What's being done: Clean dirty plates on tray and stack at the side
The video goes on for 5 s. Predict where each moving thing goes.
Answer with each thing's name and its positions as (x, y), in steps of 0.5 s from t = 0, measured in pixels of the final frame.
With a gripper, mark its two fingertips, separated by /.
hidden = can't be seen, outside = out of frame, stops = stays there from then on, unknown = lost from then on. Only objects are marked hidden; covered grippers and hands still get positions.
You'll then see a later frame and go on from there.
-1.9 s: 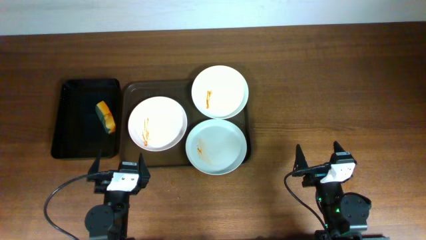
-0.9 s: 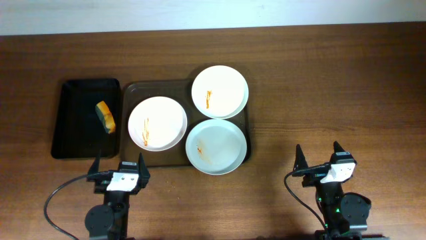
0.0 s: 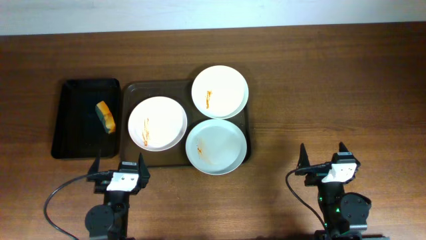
yellow and green sponge: (105, 117) (105, 117) (105, 117) (105, 117) (105, 117) (105, 117) (108, 116) (108, 119) (104, 124) (100, 129) (100, 129)
robot's left gripper: (102, 151)/(139, 154) (98, 152)/(135, 154) (91, 140)/(133, 142) (94, 82)/(134, 93) (123, 96)/(155, 103) (83, 124)/(94, 115) (100, 117)/(107, 112) (112, 111)/(112, 111) (87, 124)/(99, 118) (90, 125)/(104, 117) (90, 122)/(105, 115)
robot's right gripper: (304, 144)/(339, 143) (306, 144)/(341, 143) (310, 138)/(347, 137) (308, 103)/(345, 103) (255, 90)/(283, 89) (185, 98)/(208, 90) (184, 100)/(207, 91) (185, 102)/(209, 94) (184, 103)/(210, 93) (183, 105)/(211, 96) (185, 109)/(203, 107)

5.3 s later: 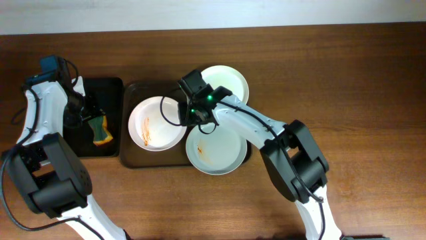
yellow and green sponge: (100, 129) (102, 129) (104, 129) (109, 128) (127, 123) (144, 118) (156, 117) (159, 121) (146, 130) (147, 122) (150, 120)
pale pink plate: (158, 123) (157, 125) (156, 126) (156, 126) (159, 122) (162, 117) (163, 117) (161, 121) (156, 129) (156, 126) (160, 124)
robot's left gripper: (90, 122)/(105, 115) (91, 130)/(106, 123) (100, 133)/(108, 130) (105, 122)/(105, 122) (140, 109)/(140, 109) (157, 124)/(157, 124) (158, 129)/(158, 129) (160, 122)/(160, 122) (147, 139)/(147, 139) (136, 131)/(136, 131) (156, 122)/(156, 122)
robot's right gripper: (180, 119)/(190, 118) (185, 119)/(186, 119) (185, 119)/(185, 119) (184, 121)/(184, 121) (190, 112)/(190, 112) (190, 113)/(190, 113) (190, 115)/(190, 115) (188, 119)/(188, 119) (184, 123)/(184, 123) stops

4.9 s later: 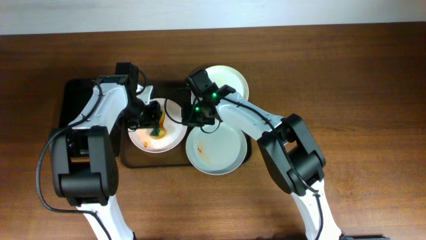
yellow and green sponge: (158, 125) (115, 104) (105, 100) (103, 100) (105, 101) (117, 100) (133, 105) (152, 119) (147, 116) (152, 114) (160, 122)
pale pink plate: (158, 125) (167, 116) (167, 116) (165, 117) (160, 123) (157, 126) (157, 123) (161, 109) (160, 110) (162, 109) (164, 113)
robot's left gripper: (158, 126)/(158, 126) (110, 99)/(110, 99) (100, 99)/(100, 99) (100, 99)/(100, 99) (101, 99)/(101, 99) (113, 100)/(113, 100) (132, 98)/(132, 98) (151, 118)/(151, 118) (147, 120)/(147, 120) (142, 107)/(142, 107) (163, 121)/(163, 121)
robot's right gripper: (185, 122)/(185, 122) (193, 119)/(193, 119) (188, 87)/(188, 87) (186, 102)/(186, 102) (184, 122)/(188, 122) (178, 116)/(186, 114) (184, 114)/(184, 114) (187, 108)/(187, 108) (187, 110)/(187, 110) stops

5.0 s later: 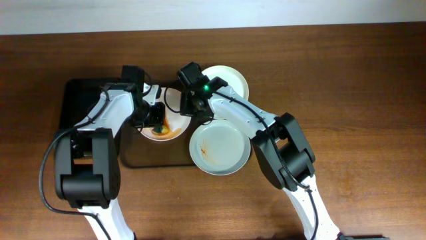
yellow and green sponge: (161, 123) (154, 109) (141, 101) (101, 94) (102, 95) (104, 98) (104, 98) (104, 98) (104, 99) (99, 105) (95, 118)
pale pink plate: (164, 114) (162, 111) (164, 110) (174, 94) (180, 73) (208, 90) (289, 103) (288, 111) stops
robot's left gripper: (162, 123)/(162, 123) (149, 121)/(149, 121) (141, 89)/(141, 89) (100, 94)/(100, 94) (100, 94)/(100, 94) (103, 100)/(103, 100) (103, 99)/(103, 99) (103, 99)/(103, 99) (103, 99)/(103, 99) (103, 101)/(103, 101) (94, 125)/(94, 125)
robot's right gripper: (189, 111)/(189, 111) (188, 113)/(188, 113) (188, 116)/(188, 116) (201, 89)/(201, 89) (197, 81)/(197, 81) (252, 74)/(253, 74) (316, 113)/(316, 113) (272, 73)/(296, 77) (232, 83)/(263, 81) stops

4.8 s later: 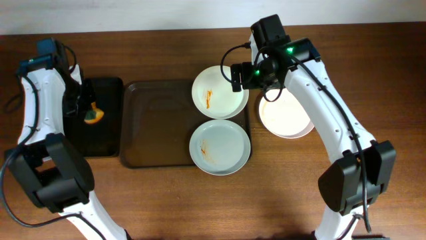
yellow and green sponge: (93, 112) (100, 129) (100, 135) (100, 110) (100, 100) stops
cream white plate: (220, 92) (220, 92) (220, 92) (220, 92) (208, 99) (191, 108) (190, 111) (189, 113) stops
light blue plate: (220, 147) (220, 147) (220, 147) (220, 147) (222, 160) (223, 176) (213, 177) (204, 177) (197, 177) (195, 169) (209, 148)
robot's left gripper: (92, 110)/(92, 110) (97, 127)/(97, 127) (99, 134)/(99, 134) (99, 102)/(99, 102) (100, 101)/(100, 101) stops
robot's right gripper: (232, 83)/(263, 81) (232, 83)/(263, 81) (231, 82)/(262, 80) (232, 91)/(251, 91) (241, 100)/(243, 100) (215, 106)/(218, 106) (225, 138)/(238, 134) (231, 150)/(233, 148) (221, 137)/(233, 133) (218, 147)/(223, 145) (227, 146)/(227, 145)

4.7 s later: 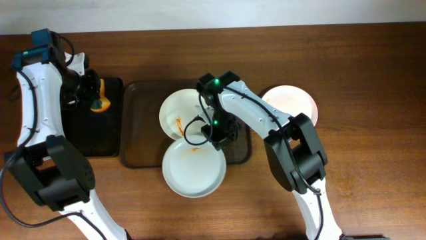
yellow and green sponge: (100, 97) (100, 97) (100, 97) (100, 97) (100, 97) (100, 95) (100, 94) (112, 97) (126, 104) (143, 113) (152, 111)
cream white plate: (188, 115) (188, 113) (188, 111) (180, 112) (173, 114) (173, 114) (173, 114) (162, 122) (158, 119) (158, 109) (157, 107)
light blue plate: (194, 166) (220, 136) (246, 105) (239, 111) (232, 116) stops
robot's left gripper: (99, 98)/(99, 98) (99, 98)/(99, 98) (99, 97)/(99, 97) (99, 97)/(99, 97) (99, 97)/(99, 97) (99, 96)/(99, 96) (98, 94)/(98, 94) (104, 97)/(104, 97) (128, 99)/(128, 99) (142, 110)/(142, 110) (158, 111)/(158, 111)
robot's right gripper: (217, 149)/(218, 149) (238, 141)/(238, 141) (274, 102)/(274, 102) (280, 92)/(280, 92) (245, 108)/(260, 106) (200, 102)/(220, 100) (185, 100)/(197, 97) (182, 116)/(191, 115) (180, 126)/(181, 126) (183, 109)/(183, 109) (184, 108)/(185, 108)

